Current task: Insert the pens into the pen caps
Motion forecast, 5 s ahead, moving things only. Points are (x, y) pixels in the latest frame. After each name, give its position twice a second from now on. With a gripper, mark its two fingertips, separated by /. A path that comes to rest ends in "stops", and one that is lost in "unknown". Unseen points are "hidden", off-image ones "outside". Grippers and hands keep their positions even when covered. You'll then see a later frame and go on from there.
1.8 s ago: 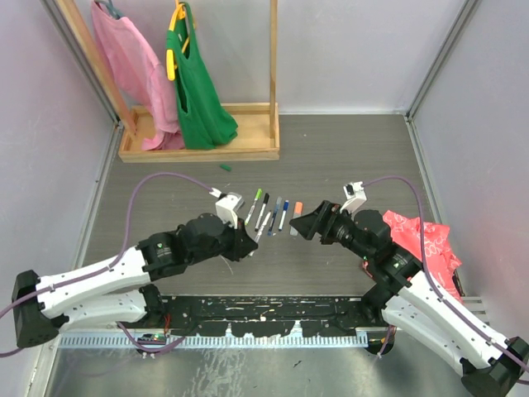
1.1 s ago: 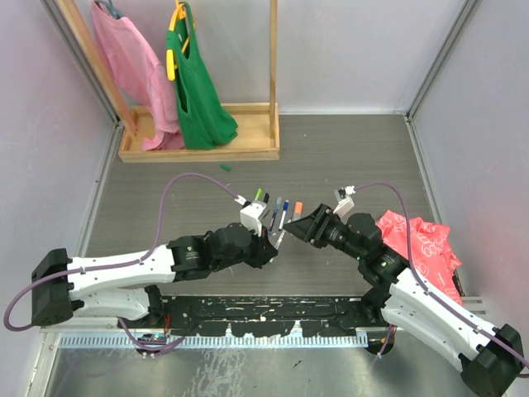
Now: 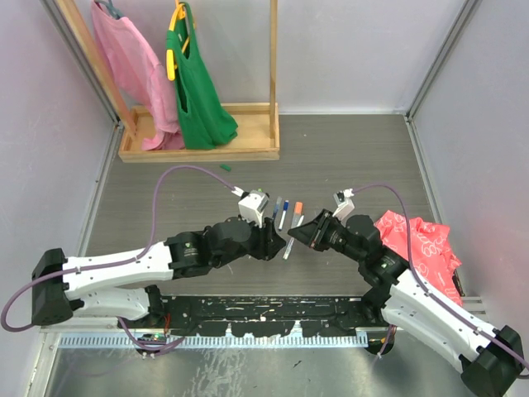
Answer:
white marker pen: (293, 237) (299, 241) (302, 243) (304, 246) (306, 250) (308, 254) (310, 257) stops
green pen cap: (225, 167) (225, 167) hidden hidden hidden hidden hidden (225, 179) (224, 180) stops
robot's left gripper: (274, 236)/(285, 241) (242, 217)/(255, 219) (222, 203)/(235, 202) (219, 191)/(232, 188) (218, 188)/(230, 184) (216, 179)/(230, 175) (216, 170)/(228, 166) (217, 170)/(229, 166) (220, 167)/(230, 163) (214, 172)/(226, 168) (209, 172)/(223, 166)
robot's right gripper: (290, 231)/(292, 231) (296, 236)/(298, 237) (299, 237)/(301, 238) (300, 241)/(302, 241) (302, 246)/(304, 246) (304, 251)/(306, 251) (305, 252)/(307, 252) (306, 257)/(308, 256) stops

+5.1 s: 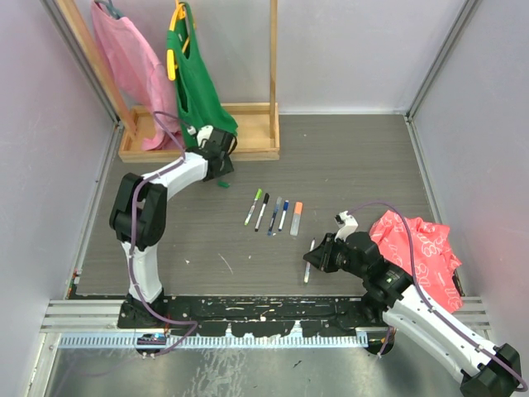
white marker pen: (310, 261) (310, 261) (310, 261) (310, 261) (311, 260) (315, 247) (319, 241) (322, 244) (324, 242) (325, 238) (294, 242)
green pen cap: (223, 184) (223, 184) (223, 184) hidden hidden hidden hidden hidden hidden (268, 265) (268, 265)
robot's left gripper: (210, 175)/(225, 169) (216, 182)/(229, 177) (218, 185)/(226, 182) (220, 184)/(222, 183) (218, 189)/(221, 188) (230, 206)/(232, 205) (259, 250)/(262, 250) (265, 262)/(268, 263) (265, 262)/(272, 264) (258, 246)/(268, 248) (242, 248)/(253, 253)
robot's right gripper: (305, 257)/(307, 257) (305, 257)/(307, 257) (305, 257)/(307, 257) (305, 257)/(307, 257) (306, 257)/(308, 257) (308, 235)/(311, 235) (316, 238)/(318, 237) (318, 239)/(320, 239) (318, 239)/(321, 239) (320, 234)/(322, 234) (289, 223)/(291, 223)

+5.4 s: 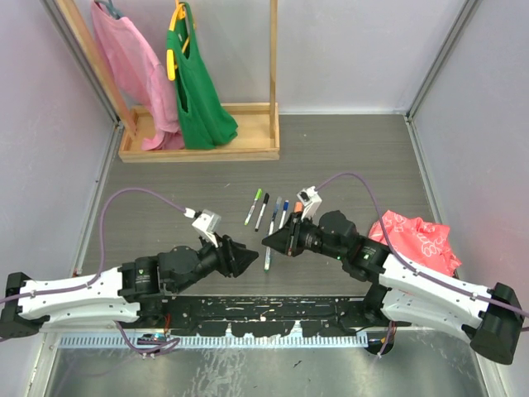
white marker pen: (269, 246) (262, 245) (255, 245) (239, 240) (224, 237) (214, 242) (205, 247) (207, 247) stops
robot's left gripper: (246, 246)/(257, 252) (255, 249)/(266, 255) (260, 247)/(266, 251) (259, 247)/(261, 248) (231, 246)/(233, 246) (211, 248)/(214, 249) (210, 255)/(212, 256) (212, 256)/(215, 257) stops
robot's right gripper: (265, 239)/(266, 238) (254, 239)/(256, 238) (249, 242)/(250, 242) (246, 241)/(249, 240) (269, 237)/(278, 236) (270, 245)/(282, 245) (268, 254)/(280, 255) (266, 259)/(276, 259) (261, 263)/(269, 263) (263, 265)/(271, 265) (265, 266)/(270, 265)

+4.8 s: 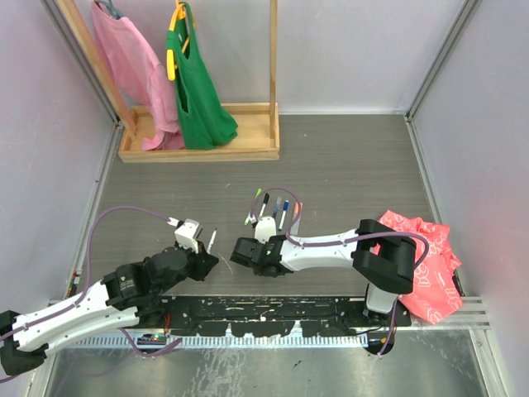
white marker pen: (208, 249) (215, 247) (233, 243) (254, 240) (265, 240) (265, 240) (264, 239) (264, 239) (263, 237) (262, 235) (260, 233)
green pen cap: hidden hidden hidden (298, 215) (291, 204) (285, 204) (282, 206) (280, 208) (276, 212) (271, 215) (269, 213)
robot's left gripper: (214, 257)/(216, 258) (220, 256)/(222, 257) (241, 250)/(243, 251) (266, 247)/(268, 249) (276, 251)/(277, 253) (277, 249)/(277, 251) (275, 248)/(276, 250) (276, 248)/(276, 250) (275, 246)/(276, 248) (273, 242)/(274, 244) (273, 240)/(274, 242)
robot's right gripper: (262, 266)/(267, 265) (272, 256)/(276, 255) (286, 233)/(290, 232) (300, 208)/(302, 207) (290, 198)/(292, 197) (286, 199)/(288, 197) (283, 201)/(285, 199) (281, 202)/(283, 201) (277, 207)/(279, 206) (272, 212)/(273, 210) (279, 218)/(284, 213)

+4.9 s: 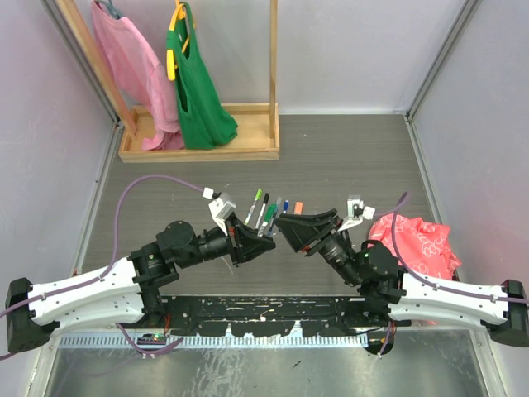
white marker pen: (260, 233) (262, 238) (264, 243) (264, 243) (264, 243) (262, 241) (259, 244) (261, 241) (266, 234) (265, 233) (266, 241)
green pen cap: (269, 213) (272, 219) (275, 224) (275, 225) (275, 225) hidden hidden hidden (274, 214) (273, 212) (275, 221)
robot's left gripper: (273, 240)/(274, 242) (276, 247)/(276, 249) (277, 252)/(278, 254) (277, 252)/(278, 254) (277, 248)/(277, 250) (274, 243)/(276, 245) (269, 251)/(271, 253) (270, 253)/(272, 255) (279, 241)/(280, 243) (280, 242)/(281, 244) (282, 250)/(282, 253)
robot's right gripper: (276, 218)/(280, 213) (283, 212)/(293, 203) (269, 215)/(281, 206) (268, 216)/(272, 212) (265, 216)/(268, 213) (261, 214)/(263, 212) (258, 223)/(260, 221) (259, 224)/(261, 223) (259, 233)/(267, 226) (273, 227)/(286, 214) (271, 211)/(287, 199)

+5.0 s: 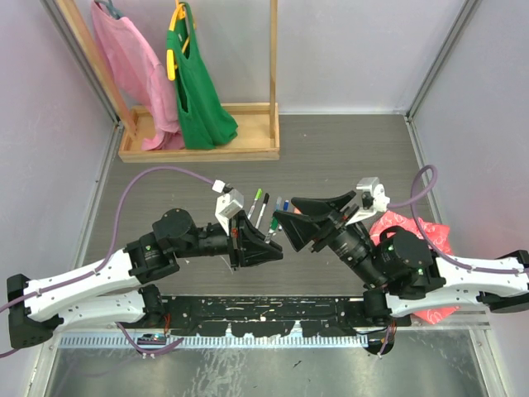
white marker pen: (266, 241) (265, 241) (263, 243) (253, 253) (250, 262) (257, 252) (257, 233) (243, 227) (229, 217) (233, 201) (241, 189)
green pen cap: (275, 221) (275, 221) (273, 224) (264, 233) hidden (270, 235) (265, 213) (251, 208) (237, 199) hidden hidden
robot's left gripper: (282, 250)/(282, 253) (282, 250)/(282, 253) (278, 248)/(279, 251) (265, 258)/(266, 260) (261, 267)/(262, 269) (272, 257)/(273, 260) (269, 237)/(270, 239) (251, 241)/(253, 242) (233, 227)/(235, 228) (238, 204)/(241, 204) (240, 202)/(242, 203)
robot's right gripper: (272, 211)/(288, 199) (266, 210)/(271, 206) (263, 213)/(266, 210) (254, 229)/(258, 228) (255, 238)/(258, 238) (265, 246)/(270, 244) (271, 253)/(281, 247) (277, 265)/(294, 257) (288, 237)/(310, 234) (286, 247)/(312, 244) (289, 252)/(313, 249)

